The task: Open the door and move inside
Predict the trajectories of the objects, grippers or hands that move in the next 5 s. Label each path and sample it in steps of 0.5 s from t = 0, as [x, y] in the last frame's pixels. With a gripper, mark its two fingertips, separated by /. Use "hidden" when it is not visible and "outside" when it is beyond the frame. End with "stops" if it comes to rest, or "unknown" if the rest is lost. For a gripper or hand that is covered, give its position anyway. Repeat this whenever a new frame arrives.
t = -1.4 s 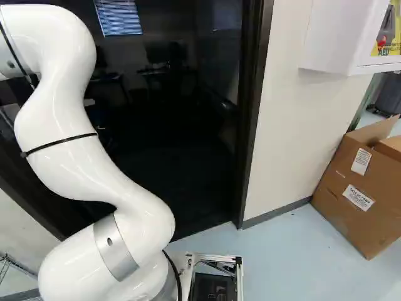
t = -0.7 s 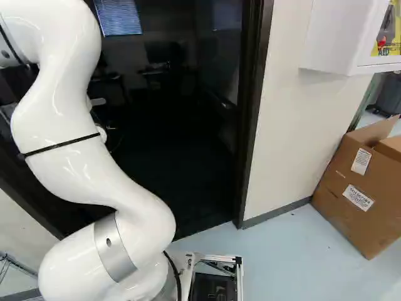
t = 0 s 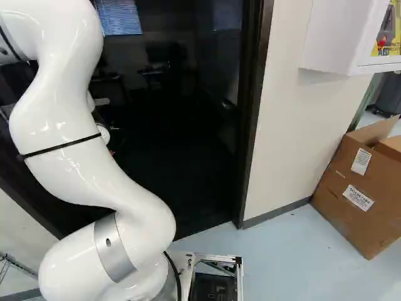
black robot gripper: [95, 108]/[117, 115] [104, 109]/[126, 116] [113, 109]/[136, 117] [124, 111]/[147, 118] [142, 117]/[166, 125] [161, 123]/[185, 131] [173, 127]/[197, 135] [175, 130]/[199, 137] stops

